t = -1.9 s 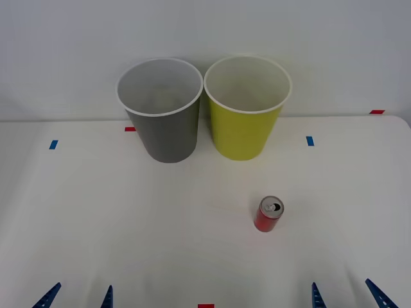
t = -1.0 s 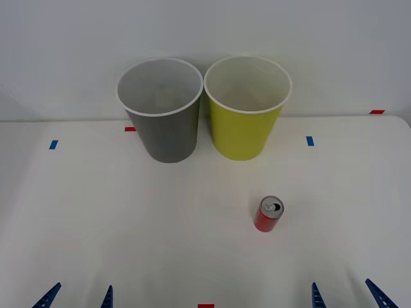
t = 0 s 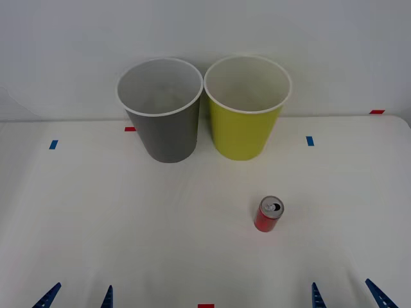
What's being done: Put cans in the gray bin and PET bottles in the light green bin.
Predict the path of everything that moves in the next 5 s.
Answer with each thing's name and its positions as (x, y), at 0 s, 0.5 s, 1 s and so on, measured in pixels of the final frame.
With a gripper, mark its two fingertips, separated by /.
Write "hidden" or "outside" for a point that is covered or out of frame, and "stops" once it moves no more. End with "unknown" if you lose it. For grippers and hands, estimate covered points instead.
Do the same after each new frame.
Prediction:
robot's right gripper: (316, 285)/(366, 281) (316, 285)/(366, 281) (316, 285)/(366, 281) (316, 285)/(366, 281) (316, 285)/(366, 281) (315, 287)/(364, 284) (308, 286)/(358, 280) (282, 265)/(328, 254) (266, 245)/(309, 233) (257, 231)/(299, 219) (252, 221)/(292, 209)

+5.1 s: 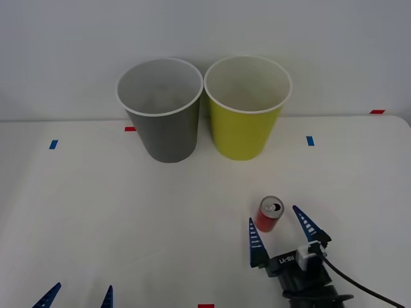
red soda can: (269, 214) (269, 214) (269, 214) (270, 214) (266, 197) (242, 154) (214, 108) (189, 67) (167, 38) (154, 48) (148, 45)
robot's right gripper: (252, 218)/(292, 206) (250, 211)/(289, 199) (258, 203)/(277, 198) (262, 201)/(266, 200) (256, 182)/(260, 180) (250, 155)/(255, 153) (223, 101)/(228, 98) (176, 64)/(181, 62) (155, 27)/(159, 25) (140, 39)/(144, 38) (133, 35)/(137, 34)

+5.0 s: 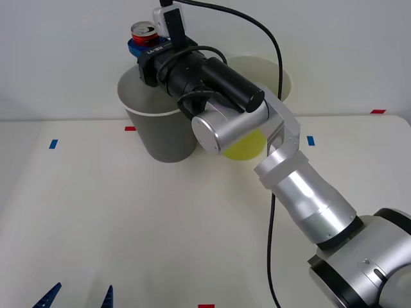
robot's right gripper: (133, 35)/(137, 34) (133, 31)/(136, 30) (124, 35)/(148, 25) (112, 36)/(156, 15) (115, 9)/outside (210, 13)/outside (325, 49)/(385, 33) (370, 93)/outside (361, 121)/outside (345, 151)/(398, 153) (344, 230)/(396, 229)

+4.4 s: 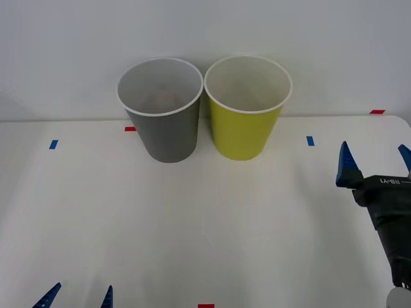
robot's right gripper: (346, 143)/(399, 146) (340, 218)/(391, 217) (344, 256)/(398, 253) (344, 285)/(397, 283) stops

